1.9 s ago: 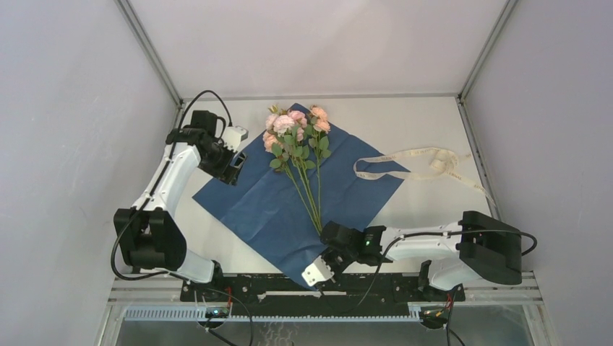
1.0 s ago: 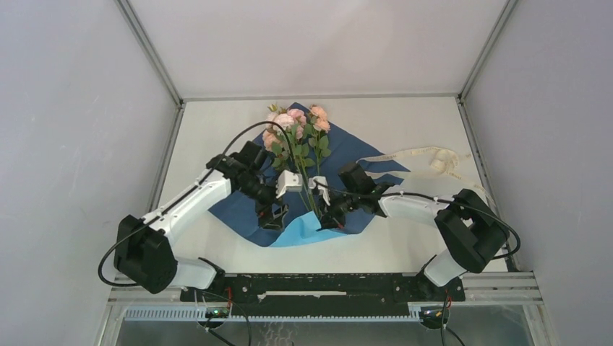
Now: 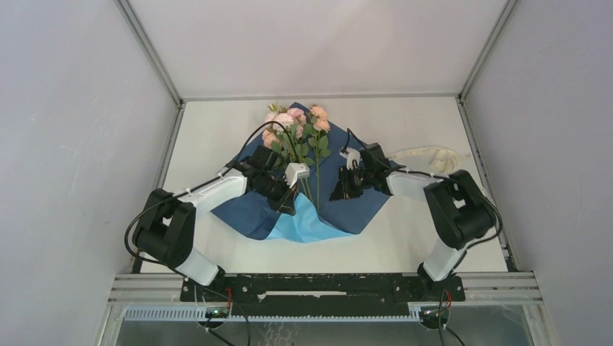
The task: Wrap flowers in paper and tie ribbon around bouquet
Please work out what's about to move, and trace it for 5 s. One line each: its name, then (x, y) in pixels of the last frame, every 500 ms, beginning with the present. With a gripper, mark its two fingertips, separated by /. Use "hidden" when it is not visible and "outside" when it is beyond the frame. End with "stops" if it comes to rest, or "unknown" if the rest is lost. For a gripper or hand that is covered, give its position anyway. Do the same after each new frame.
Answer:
robot's left gripper: (295, 213)/(295, 213) (291, 223)/(291, 223) (292, 210)/(292, 210) (287, 213)/(287, 213) (277, 211)/(284, 220) (288, 225)/(288, 234) (273, 238)/(274, 241) (267, 235)/(267, 237) (303, 230)/(303, 230) (306, 232)/(306, 232) (288, 242)/(288, 242)
robot's right gripper: (329, 199)/(330, 199) (338, 207)/(338, 207) (340, 205)/(340, 205) (326, 213)/(336, 210) (330, 223)/(330, 223) (332, 223)/(332, 223) stops

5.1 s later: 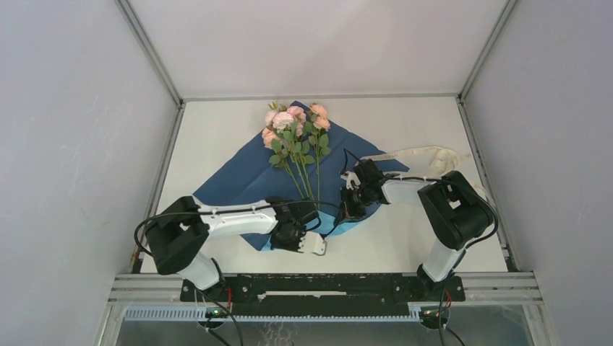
cream ribbon: (429, 163) (429, 163) (429, 163) (429, 163) (429, 163) (429, 163) (429, 163) (425, 160) (419, 155) (413, 150) (413, 150)
robot's left gripper: (280, 246)/(280, 246) (266, 251)/(266, 251) (305, 228)/(305, 230) (308, 221)/(309, 222) (310, 221)/(311, 222) (310, 221)/(311, 223) (311, 222)/(312, 224) (310, 220)/(311, 222) (309, 218)/(310, 220) stops
robot's right gripper: (336, 223)/(336, 223) (336, 224)/(336, 224) (337, 223)/(337, 223) (351, 199)/(359, 199) (359, 231)/(378, 243) (349, 227)/(358, 233) (352, 220)/(359, 225) (363, 222)/(363, 222) (342, 206)/(342, 206) (353, 208)/(359, 208) (408, 147)/(418, 151)

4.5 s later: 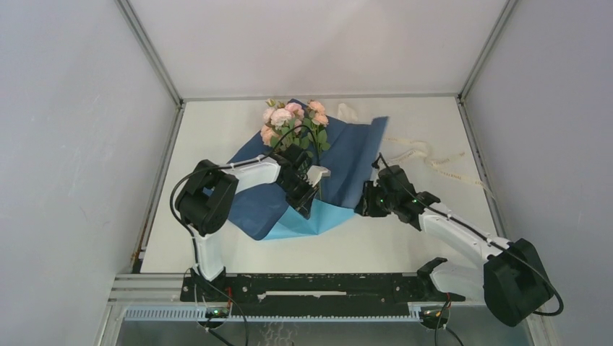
robot's left gripper: (307, 216)/(308, 217) (306, 215)/(308, 217) (306, 215)/(308, 216) (306, 212)/(308, 215) (306, 213)/(308, 215) (306, 212)/(308, 214) (306, 201)/(311, 207) (293, 188)/(306, 198) (305, 204)/(306, 205) (308, 200)/(308, 200) (308, 199)/(308, 199)
robot's right gripper: (355, 210)/(362, 210) (412, 145)/(422, 149) (375, 182)/(383, 185) (353, 230)/(365, 237) (343, 217)/(353, 227) (346, 218)/(347, 218) (352, 215)/(352, 215) (356, 211)/(356, 211) (358, 210)/(358, 210) (357, 204)/(357, 204) (337, 201)/(337, 201)

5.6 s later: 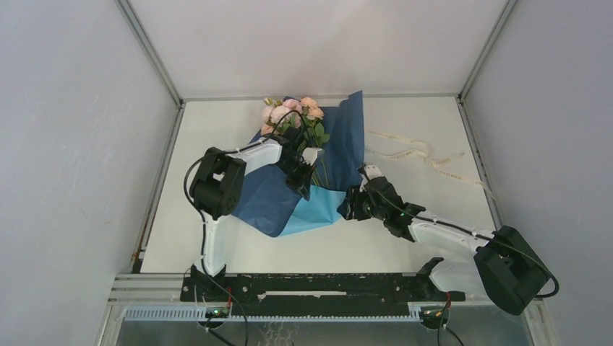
blue wrapping paper: (292, 169) (301, 170) (295, 167) (281, 173) stops
robot's left gripper: (309, 199)/(309, 199) (309, 199)/(309, 199) (309, 199)/(309, 199) (309, 198)/(309, 198) (287, 183)/(298, 184) (251, 153)/(267, 147) (277, 164)/(291, 157) (279, 166)/(294, 160) (283, 169)/(283, 169) (275, 182)/(275, 182) (274, 181)/(274, 181)
robot's right gripper: (339, 209)/(350, 207) (342, 205)/(346, 206) (341, 202)/(341, 202) (331, 212)/(331, 212) (325, 217)/(325, 217) (324, 216)/(324, 216) (324, 216)/(324, 216) (324, 215)/(324, 215) (324, 215)/(324, 215) (322, 219)/(325, 213) (309, 204)/(310, 204)

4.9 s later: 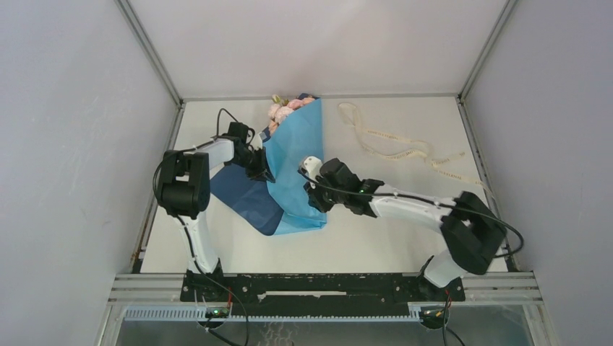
robot's left gripper: (274, 181)/(274, 181) (273, 179)/(273, 179) (273, 179)/(273, 179) (274, 179)/(274, 179) (274, 179)/(274, 179) (274, 180)/(274, 180) (279, 179)/(279, 179) (286, 181)/(286, 181) (284, 180)/(285, 180) (231, 173)/(252, 173) (218, 184)/(239, 180)
robot's right gripper: (310, 203)/(311, 202) (324, 243)/(324, 243) (309, 203)/(309, 203) (332, 215)/(333, 214) (320, 189)/(330, 189) (322, 177)/(324, 177) (332, 181)/(332, 181) (352, 173)/(353, 173) (298, 169)/(298, 169) (299, 180)/(299, 180) (299, 180)/(299, 180)

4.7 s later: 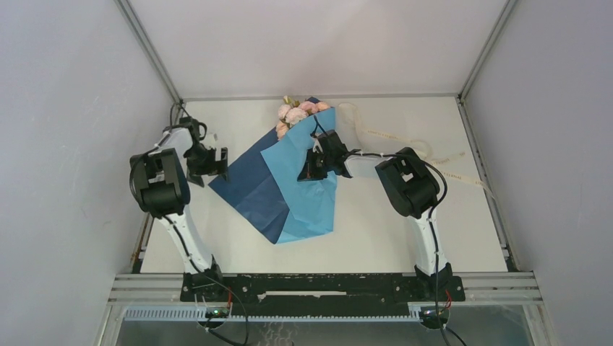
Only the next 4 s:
blue wrapping paper: (285, 175) (289, 175) (292, 174) (307, 167) (307, 164) (309, 164) (313, 166) stops
robot's left gripper: (206, 186)/(228, 182) (236, 184)/(252, 181) (261, 175)/(261, 175) (305, 153)/(305, 153) (306, 156)/(306, 156) (308, 157)/(308, 157) (332, 143)/(332, 143) (326, 156)/(326, 156) (326, 156)/(326, 156)
robot's right gripper: (298, 180)/(298, 180) (299, 180)/(299, 180) (299, 180)/(299, 180) (301, 181)/(301, 181) (306, 177)/(306, 177) (334, 177)/(334, 177) (327, 180)/(327, 180) (342, 176)/(342, 176) (338, 159)/(345, 160)

